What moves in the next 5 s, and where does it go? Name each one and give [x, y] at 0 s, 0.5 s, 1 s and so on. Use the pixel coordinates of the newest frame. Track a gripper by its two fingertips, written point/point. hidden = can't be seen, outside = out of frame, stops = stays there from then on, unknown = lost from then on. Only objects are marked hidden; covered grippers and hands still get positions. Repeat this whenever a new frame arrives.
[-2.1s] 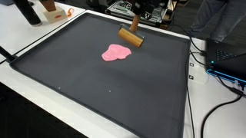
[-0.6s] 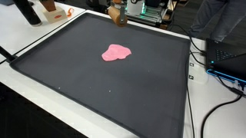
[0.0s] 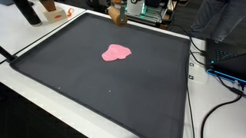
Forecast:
wooden hand roller: [118, 13] [117, 20] [116, 26] [111, 33] [108, 38] [106, 39] [107, 39] [108, 40] [108, 40] [109, 41] [109, 42]
gripper: outside outside [105, 2]/[116, 1] [101, 13]/[110, 13] [100, 20]/[107, 20] [99, 22]/[105, 23] [100, 23]/[106, 24] [101, 23]/[106, 24] stops

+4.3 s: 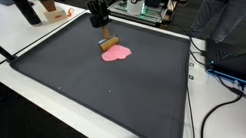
wooden hand roller: [108, 40] [109, 41] [110, 42] [111, 43] [113, 45] [116, 47] [117, 48] [115, 48] [108, 45] [102, 43] [99, 41]
gripper: [101, 23]/[106, 24] [101, 24]/[106, 25] [102, 24]/[107, 26] [103, 25]/[108, 26] [106, 28]/[112, 28] [108, 29]/[114, 30] [111, 31]/[117, 32] [106, 30]/[112, 31] [99, 28]/[105, 29] [93, 25]/[98, 26] [90, 23]/[96, 25]

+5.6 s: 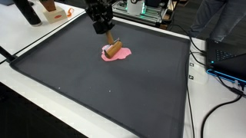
wooden hand roller: [113, 47] [117, 48] [120, 44] [126, 30] [130, 22] [131, 21] [142, 21] [146, 29] [144, 35] [142, 40] [139, 43]
gripper: [103, 29]/[110, 29] [108, 31]/[115, 31] [109, 24]/[118, 23] outside outside outside outside [156, 4]/[166, 10] [154, 17]/[163, 24] [152, 20]/[161, 28] [152, 23]/[160, 32]

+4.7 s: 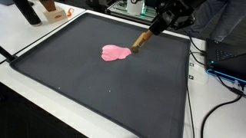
wooden hand roller: [140, 42] [138, 44] [136, 45] [134, 46] [131, 47] [128, 48] [117, 46] [110, 40] [108, 34] [109, 30] [109, 31]
gripper: [152, 21]/[161, 30] [151, 25]/[159, 33] [149, 26]/[156, 35] [144, 25]/[152, 35] [138, 26]/[146, 35] [131, 25]/[139, 34] [114, 21]/[122, 28] [101, 15]/[109, 19] [101, 8]/[110, 9] [100, 7]/[109, 7] [100, 11]/[108, 9]

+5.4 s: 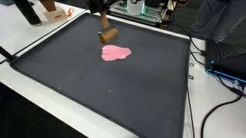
wooden hand roller: [108, 32] [105, 33] [105, 33] [105, 33] [108, 33] [115, 31] [117, 23] [120, 14] [125, 4] stops
gripper: [98, 12]/[106, 10] [96, 13]/[103, 12] [96, 14]/[102, 12] [96, 14]/[102, 12] [99, 14]/[105, 11] [106, 11]/[113, 8] [113, 1]/[121, 1] outside outside stops

